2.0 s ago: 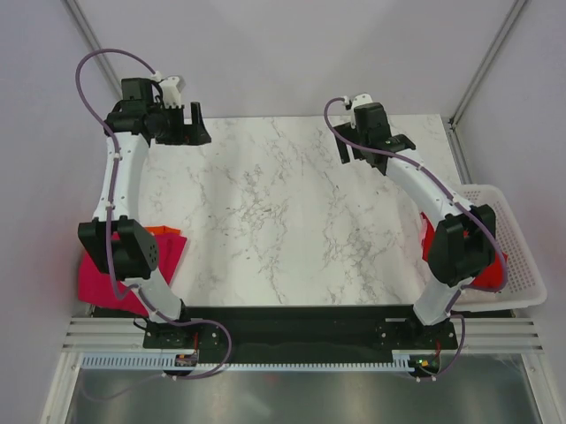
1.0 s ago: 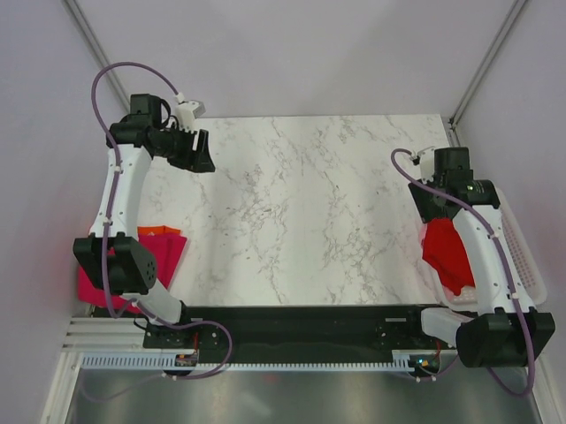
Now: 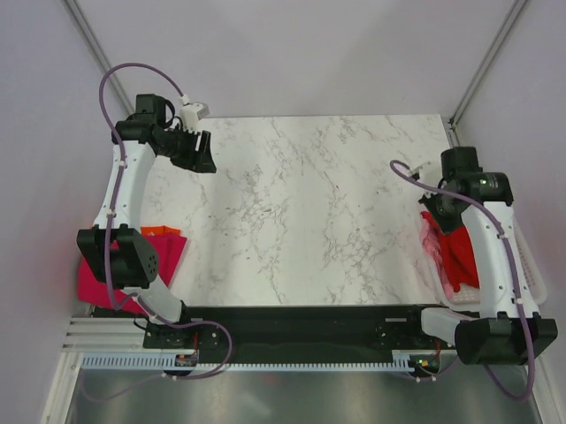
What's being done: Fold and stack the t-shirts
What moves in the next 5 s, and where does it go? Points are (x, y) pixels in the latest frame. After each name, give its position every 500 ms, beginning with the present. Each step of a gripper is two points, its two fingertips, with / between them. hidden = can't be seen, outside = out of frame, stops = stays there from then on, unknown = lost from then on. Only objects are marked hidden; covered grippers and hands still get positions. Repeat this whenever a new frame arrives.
red t-shirt: (462, 247) (423, 138) (336, 192) (292, 220) (291, 220) (290, 219) (316, 200) (321, 191) stops
robot's left gripper: (201, 165)/(216, 170) (185, 159)/(205, 165) (179, 161)/(200, 168) (182, 170)/(200, 176) (188, 179)/(204, 185) (190, 184)/(205, 189) (193, 178)/(208, 183) (192, 176)/(207, 181) (191, 183)/(206, 189) stops
robot's right gripper: (444, 229)/(444, 229) (477, 91)/(477, 91) (323, 131)/(323, 130) (337, 205)/(340, 190) (346, 237)/(347, 225) (333, 212)/(333, 212) (337, 112)/(337, 112) (355, 97)/(359, 93) (363, 208)/(366, 197) (348, 222)/(350, 216) (338, 216)/(338, 216)

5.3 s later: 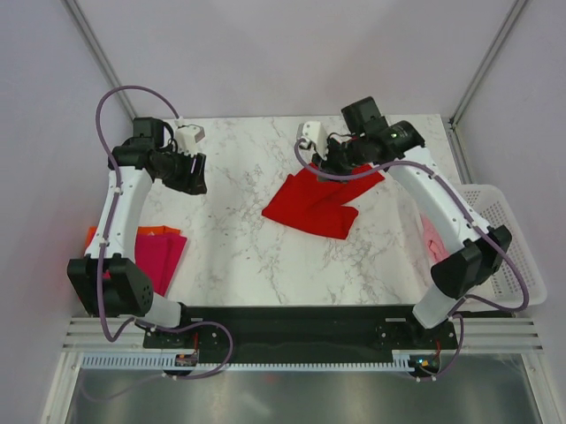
red t-shirt: (322, 191) (322, 191) (322, 191) (319, 192) (321, 212) (323, 225) stops
robot's right gripper: (318, 180)/(318, 179) (343, 253)/(344, 247) (332, 241)/(334, 234) (320, 230)/(320, 230) (327, 170)/(328, 169) (357, 208)/(359, 199) (355, 247)/(353, 240) (344, 246)/(341, 239) (341, 236)/(341, 236) (327, 187)/(327, 187) (333, 211)/(331, 201)

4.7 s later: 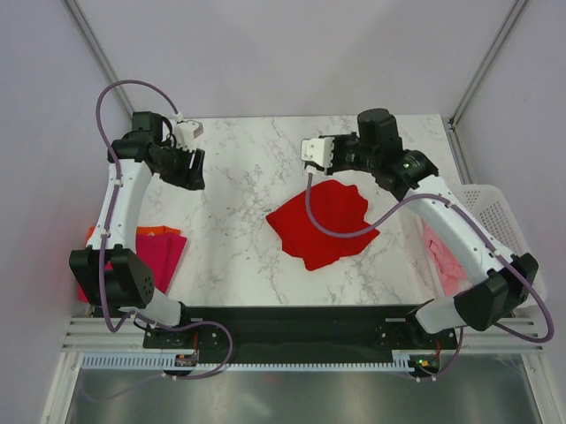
red t-shirt: (323, 225) (323, 225) (323, 225) (323, 225) (321, 224) (321, 223) (319, 214) (309, 188) (312, 177) stops
robot's left gripper: (187, 180)/(204, 186) (187, 186)/(203, 191) (186, 186)/(203, 192) (186, 186)/(203, 192) (187, 187)/(203, 192) (187, 187)/(203, 192) (185, 183)/(202, 189) (205, 171)/(220, 180) (281, 215)/(290, 224) (318, 222)/(327, 236) (312, 230)/(312, 230)
robot's right gripper: (320, 151)/(321, 144) (341, 230)/(337, 221) (346, 242)/(341, 233) (343, 243)/(338, 234) (340, 238)/(337, 231) (335, 235)/(335, 235) (310, 174)/(310, 174) (299, 68)/(299, 68) (330, 101)/(330, 101) (346, 105)/(346, 105) (351, 106)/(351, 106)

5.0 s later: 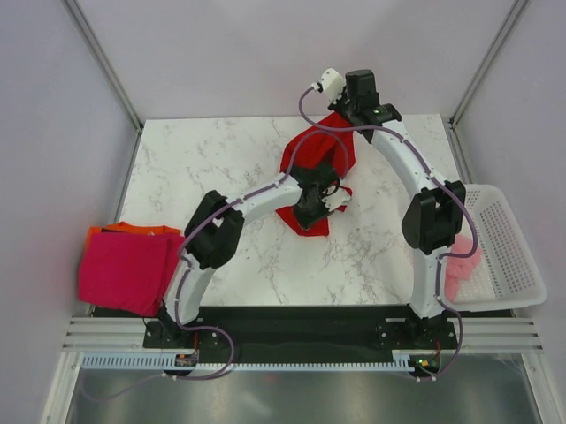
red t-shirt: (316, 174) (301, 191) (285, 202) (284, 200) (284, 200) (284, 201) (283, 189) (281, 122) (316, 165) (278, 203) (287, 214)
robot's left gripper: (306, 229)/(306, 229) (231, 186)/(231, 186) (205, 167)/(209, 172) (206, 165)/(222, 173) (203, 186)/(215, 187) (214, 188)/(220, 188) (211, 178)/(211, 178) (154, 94)/(154, 94) (118, 73)/(118, 73) (185, 122)/(185, 122) (203, 147)/(203, 147)
robot's right gripper: (353, 107)/(353, 107) (370, 137)/(370, 137) (367, 152)/(367, 152) (364, 147)/(364, 147) (365, 152)/(365, 152) (366, 156)/(366, 156) (367, 149)/(367, 149) (400, 85)/(400, 85) (437, 89)/(437, 89) (371, 142)/(371, 142) (356, 169)/(362, 159)

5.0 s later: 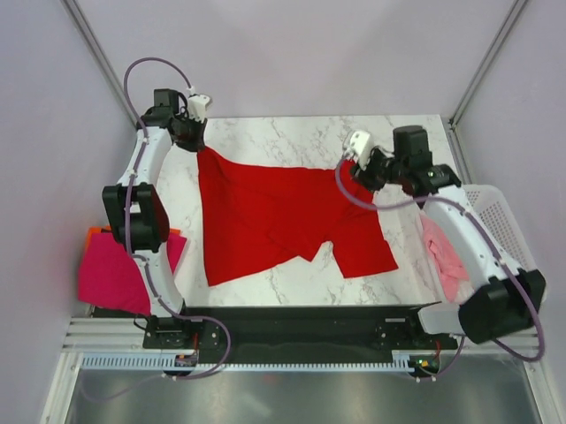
red t-shirt: (287, 215) (287, 216) (287, 216) (287, 216) (284, 206) (286, 171) (297, 141) (306, 131) (294, 132) (289, 136) (308, 110)
robot's left gripper: (203, 148)/(203, 148) (201, 160)/(201, 160) (201, 159)/(201, 159) (201, 161)/(201, 161) (188, 139)/(188, 139) (159, 90)/(159, 90) (123, 79)/(123, 79) (80, 68)/(80, 68) (78, 51)/(78, 51) (158, 87)/(158, 87) (131, 75)/(131, 75)
robot's right gripper: (351, 180)/(356, 169) (323, 261)/(320, 252) (312, 264)/(309, 255) (308, 258)/(307, 256) (328, 141)/(328, 141) (402, 47)/(402, 47) (499, 0)/(499, 0) outside outside (435, 34)/(435, 34) (496, 16)/(496, 16)

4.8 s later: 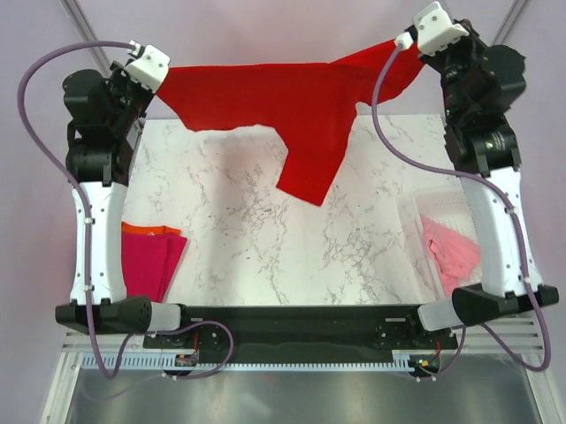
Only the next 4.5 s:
red t-shirt: (296, 105) (336, 121) (300, 180) (290, 240) (290, 220) (290, 214) (289, 202) stops
robot's left gripper: (138, 73)/(138, 73) (104, 82)/(104, 82) (87, 54)/(87, 54) (194, 153)/(194, 153) (205, 140)/(205, 140) (206, 132)/(206, 132) (199, 125)/(199, 125) (201, 125)/(201, 125) (200, 129)/(200, 129) (194, 133)/(194, 133)
robot's right gripper: (468, 18)/(468, 18) outside (549, 20)/(549, 20) (400, 117)/(400, 117) (377, 128)/(377, 128) (370, 110)/(370, 110) (363, 80)/(363, 80) (366, 105)/(366, 105) (370, 125)/(370, 125) (378, 121)/(378, 121)

